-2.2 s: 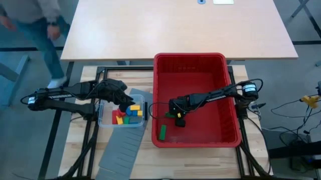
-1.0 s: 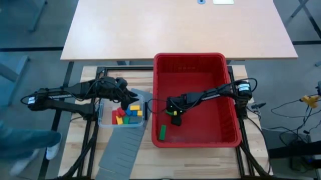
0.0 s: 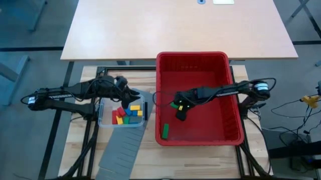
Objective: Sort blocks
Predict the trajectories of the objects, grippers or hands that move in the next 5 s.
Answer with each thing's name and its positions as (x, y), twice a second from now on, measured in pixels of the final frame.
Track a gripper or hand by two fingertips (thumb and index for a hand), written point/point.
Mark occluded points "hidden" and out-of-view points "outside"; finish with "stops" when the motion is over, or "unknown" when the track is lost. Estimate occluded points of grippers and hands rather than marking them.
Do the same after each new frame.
long green block: (176, 106) (164, 89) (163, 86) (163, 87) (161, 89) (154, 91) (137, 91) (130, 102) (130, 113) (134, 118) (134, 118)
robot's left gripper: (139, 94)/(141, 97) (147, 83)/(147, 88) (160, 81)/(159, 87) (163, 82)/(163, 86) (163, 81)/(163, 85) (162, 84)/(162, 87) (143, 84)/(143, 87) (132, 91)/(133, 94) (133, 98)/(136, 104) stops
robot's right gripper: (178, 110)/(179, 107) (165, 93)/(166, 91) (163, 90)/(164, 87) (163, 90)/(164, 87) (160, 92)/(161, 90) (159, 93)/(159, 89) (160, 88)/(161, 83) (161, 86)/(162, 82) (172, 98)/(174, 94) (180, 118)/(181, 113) (174, 123)/(173, 118)

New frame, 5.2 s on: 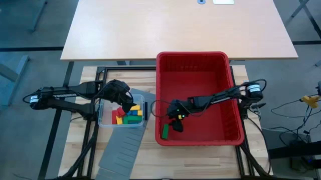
long green block: (166, 131) (166, 131) (172, 129) (176, 128) (176, 128) (175, 125) (175, 123) (173, 119) (168, 108) (162, 97) (158, 90)
robot's left gripper: (132, 99)/(136, 104) (131, 100)/(135, 105) (131, 100)/(135, 106) (130, 101)/(134, 107) (130, 101)/(134, 107) (130, 101)/(134, 107) (130, 102)/(134, 107) (130, 102)/(134, 108) (136, 97)/(139, 103) (148, 84)/(149, 91) (158, 82)/(158, 89)
robot's right gripper: (168, 124)/(168, 119) (166, 127)/(166, 124) (172, 119)/(173, 116) (174, 116)/(174, 113) (180, 125)/(178, 120) (180, 129)/(176, 123) (179, 127)/(176, 122) (179, 121)/(178, 118) (176, 113)/(177, 109) (163, 97)/(163, 94) (159, 94)/(160, 92)

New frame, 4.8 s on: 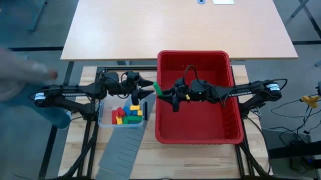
long green block: (159, 91) (158, 90) (157, 89) (137, 93) (134, 100) (132, 106) (129, 112) (129, 112) (129, 112) (129, 112) (127, 113)
red plastic bin: (198, 97) (198, 97) (198, 97) (198, 97) (198, 97) (198, 97) (198, 97) (198, 97) (198, 97) (198, 97) (188, 98)
hand on the right: (56, 73)/(57, 78) (61, 36)/(59, 42) outside outside outside outside outside outside outside outside outside
robot's left gripper: (154, 83)/(155, 90) (161, 81)/(160, 88) (159, 84)/(159, 87) (140, 89)/(140, 92) (128, 101)/(128, 104) (129, 100)/(131, 107) (129, 93)/(129, 93) (130, 91)/(130, 91) (134, 90)/(135, 92) stops
robot's right gripper: (160, 95)/(160, 92) (159, 95)/(160, 92) (159, 92)/(160, 88) (164, 82)/(165, 79) (166, 79)/(168, 75) (170, 76)/(172, 73) (184, 65)/(184, 65) (218, 71)/(219, 71) (231, 80)/(237, 80) (229, 89)/(233, 88) (224, 95)/(230, 94)

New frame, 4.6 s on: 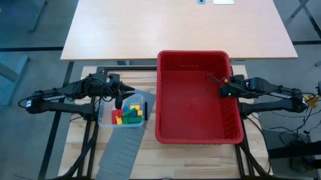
red plastic bin: (198, 97) (185, 98) (179, 99) stops
robot's left gripper: (135, 89)/(135, 93) (135, 90)/(135, 93) (134, 90)/(135, 93) (133, 91)/(134, 94) (125, 89)/(125, 89) (109, 82)/(109, 82) (110, 88)/(110, 88) (113, 90)/(113, 90) (114, 84)/(114, 84) (103, 87)/(103, 87) (76, 82)/(76, 82)
robot's right gripper: (228, 90)/(233, 90) (220, 95)/(226, 94) (205, 93)/(208, 93) (210, 88)/(215, 87) (215, 69)/(216, 69) (228, 66)/(228, 66) (224, 73)/(224, 73) (223, 74)/(223, 74) (220, 75)/(220, 75) (230, 77)/(230, 77) (261, 76)/(261, 76)

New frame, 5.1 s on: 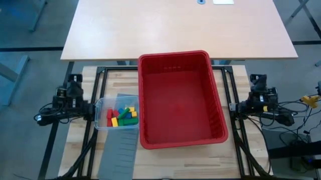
robot's left gripper: (73, 81)/(73, 81) (74, 85)/(74, 85) (56, 86)/(56, 86) (48, 87)/(48, 87) (49, 87)/(49, 87) (50, 87)/(50, 87) (97, 90)/(97, 90) (114, 101)/(114, 101) (123, 105)/(123, 105) stops
robot's right gripper: (264, 75)/(264, 75) (266, 76)/(266, 76) (275, 77)/(275, 77) (275, 77)/(275, 77) (275, 77)/(275, 77) (274, 77)/(274, 77) (222, 82)/(222, 82) (210, 102)/(210, 102) stops

